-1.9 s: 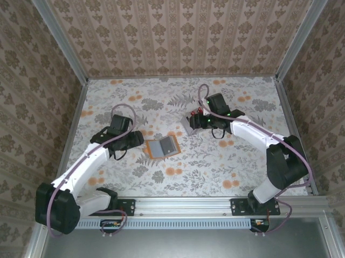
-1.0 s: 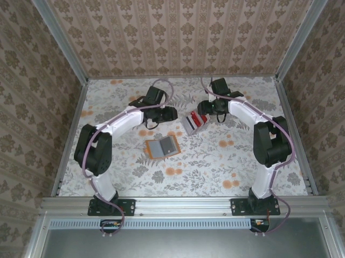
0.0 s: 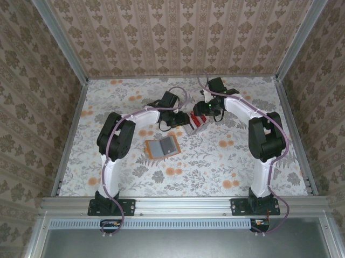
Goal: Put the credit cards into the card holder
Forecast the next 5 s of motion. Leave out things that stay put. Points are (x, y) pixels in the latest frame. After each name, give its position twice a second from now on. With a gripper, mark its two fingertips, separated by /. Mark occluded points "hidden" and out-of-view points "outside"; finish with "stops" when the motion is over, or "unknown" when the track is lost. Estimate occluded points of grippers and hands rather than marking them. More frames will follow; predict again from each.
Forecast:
pale pink credit card: (198, 118) (198, 118) (198, 118) (199, 117) (199, 116) (200, 114) (202, 112) (204, 112) (190, 118) (176, 134) (168, 144)
robot's left gripper: (182, 125)/(188, 123) (183, 124)/(188, 123) (183, 124)/(188, 122) (183, 124)/(188, 122) (183, 124)/(188, 122) (183, 124)/(188, 122) (183, 124)/(188, 122) (178, 115)/(184, 114) (158, 132)/(164, 131) (147, 147)/(153, 146) (144, 155)/(147, 154)
robot's right gripper: (195, 114)/(204, 114) (193, 115)/(202, 114) (193, 116)/(203, 115) (193, 114)/(203, 114) (198, 114)/(203, 114) (204, 111)/(204, 111) (207, 108)/(207, 108) (208, 109)/(208, 109) (191, 120)/(191, 120) (169, 141)/(169, 141) (169, 144)/(169, 144)

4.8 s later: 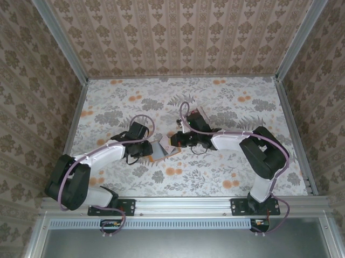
pale pink credit card: (168, 144) (168, 145) (166, 146) (161, 145) (158, 145) (163, 145) (165, 145) (165, 146) (163, 147) (161, 148) (159, 150)
robot's right gripper: (169, 143)/(169, 143) (169, 146)/(169, 146) (168, 146)/(168, 146) (164, 144)/(164, 144) (162, 144)/(163, 144) (163, 146)/(169, 145) (167, 144)/(173, 142) (165, 143)/(171, 141) (163, 147)/(169, 144) (160, 151)/(166, 147) (155, 152)/(161, 149)

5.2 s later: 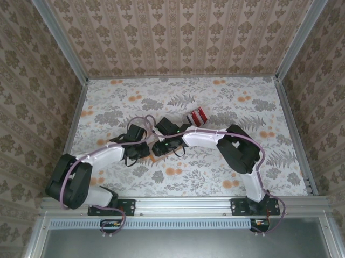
pale pink credit card: (158, 150) (157, 152) (156, 152) (166, 151) (175, 147) stops
robot's left gripper: (143, 153)/(146, 152) (137, 143)/(141, 142) (144, 146)/(145, 146) (156, 153)/(156, 152) (164, 156)/(165, 156) (155, 142)/(158, 141) (168, 124)/(172, 123) (181, 121)/(185, 120) (184, 124)/(188, 123) stops
robot's right gripper: (156, 152)/(162, 149) (170, 152)/(176, 150) (174, 147)/(179, 146) (162, 134)/(167, 133) (164, 132)/(170, 130) (185, 111)/(192, 110) (204, 106)/(212, 106) (200, 110)/(208, 110) (197, 112)/(205, 112) (194, 114)/(202, 114) (194, 115)/(202, 115)

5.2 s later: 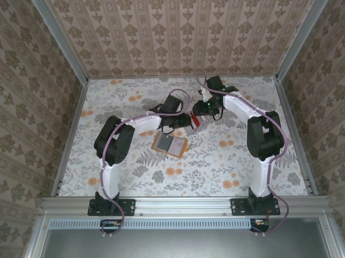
white credit card with black stripe: (199, 117) (199, 117) (199, 117) (199, 116) (200, 116) (204, 113) (201, 120) (186, 137) (177, 144) (174, 143) (172, 143)
robot's left gripper: (184, 124)/(189, 123) (184, 124)/(189, 123) (184, 124)/(189, 123) (184, 124)/(189, 123) (184, 124)/(189, 123) (183, 125)/(188, 124) (169, 123)/(174, 122) (162, 132)/(167, 131) (157, 138)/(161, 137) stops
robot's right gripper: (194, 114)/(202, 114) (197, 114)/(202, 114) (200, 114)/(202, 114) (199, 113)/(203, 113) (201, 113)/(202, 113) (206, 107)/(207, 107) (208, 113)/(208, 113) (185, 138)/(186, 138) (179, 143)/(179, 143) (176, 142)/(177, 142) (175, 140)/(175, 140)

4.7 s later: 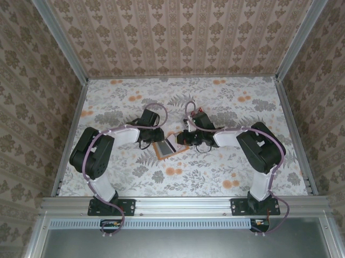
white credit card with black stripe: (173, 143) (172, 142) (170, 143) (168, 143) (168, 142) (166, 145) (164, 147) (165, 147) (164, 148) stops
robot's left gripper: (157, 138)/(161, 137) (157, 138)/(161, 137) (157, 138)/(161, 137) (153, 136)/(157, 136) (147, 145)/(150, 144) (149, 143)/(150, 143) (150, 143)/(151, 143) (150, 144)/(151, 144) (150, 145)/(151, 144) (150, 145)/(151, 144) (146, 149)/(149, 148)
robot's right gripper: (176, 141)/(176, 141) (175, 140)/(175, 140) (173, 141)/(173, 141) (171, 141)/(172, 141) (171, 141)/(171, 141) (168, 143)/(168, 143) (165, 146)/(169, 145) (169, 149)/(173, 148) (167, 149)/(170, 148) (159, 153)/(162, 152) (168, 146)/(172, 146)

